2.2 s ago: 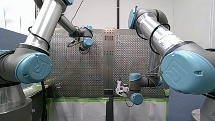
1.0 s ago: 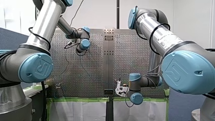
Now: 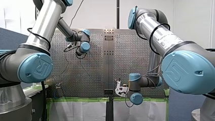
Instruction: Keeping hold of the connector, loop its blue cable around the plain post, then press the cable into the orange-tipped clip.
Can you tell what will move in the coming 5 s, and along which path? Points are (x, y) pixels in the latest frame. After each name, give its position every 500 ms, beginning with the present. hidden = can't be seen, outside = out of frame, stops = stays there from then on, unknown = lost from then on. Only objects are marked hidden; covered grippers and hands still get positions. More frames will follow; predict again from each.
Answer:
robot's left gripper: (80, 54) (81, 56) (81, 61) (84, 67) (87, 73) (89, 74) (91, 79) (94, 83) (99, 85) (102, 87) (105, 88)

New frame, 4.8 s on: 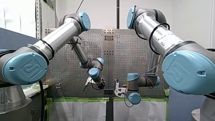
robot's left gripper: (103, 88) (108, 88) (110, 89) (112, 88) (112, 87) (111, 89) (109, 90) (107, 86) (109, 81) (109, 78) (108, 82)
robot's right gripper: (126, 88) (126, 89) (128, 89) (130, 89) (131, 89) (131, 89) (131, 88) (130, 91) (133, 88) (134, 89) (135, 91)

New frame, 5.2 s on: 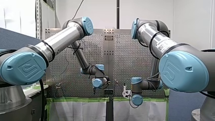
robot's left gripper: (108, 80) (107, 78) (106, 76) (106, 76) (106, 78) (102, 84) (106, 81) (108, 78) (106, 78) (101, 84) (102, 83)
robot's right gripper: (135, 91) (136, 88) (136, 86) (137, 85) (136, 85) (135, 85) (134, 87) (132, 88) (129, 88) (129, 92) (125, 89)

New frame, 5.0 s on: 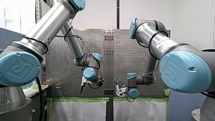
robot's left gripper: (102, 83) (102, 83) (107, 79) (110, 80) (112, 81) (110, 82) (106, 82) (102, 82) (108, 78) (109, 84) (114, 82)

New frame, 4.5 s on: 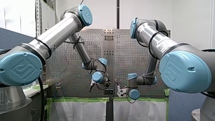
robot's left gripper: (109, 84) (114, 82) (114, 83) (113, 83) (112, 86) (110, 79) (106, 69) (101, 71) (101, 74) (98, 78) (100, 80)
robot's right gripper: (127, 90) (127, 90) (127, 90) (128, 90) (128, 91) (127, 92) (125, 92) (125, 95) (124, 96) (123, 94) (122, 95)

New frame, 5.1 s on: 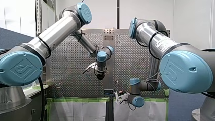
robot's left gripper: (101, 80) (103, 85) (103, 85) (106, 85) (104, 91) (103, 96) (100, 101) (98, 106) (99, 108) (97, 112) (98, 112)

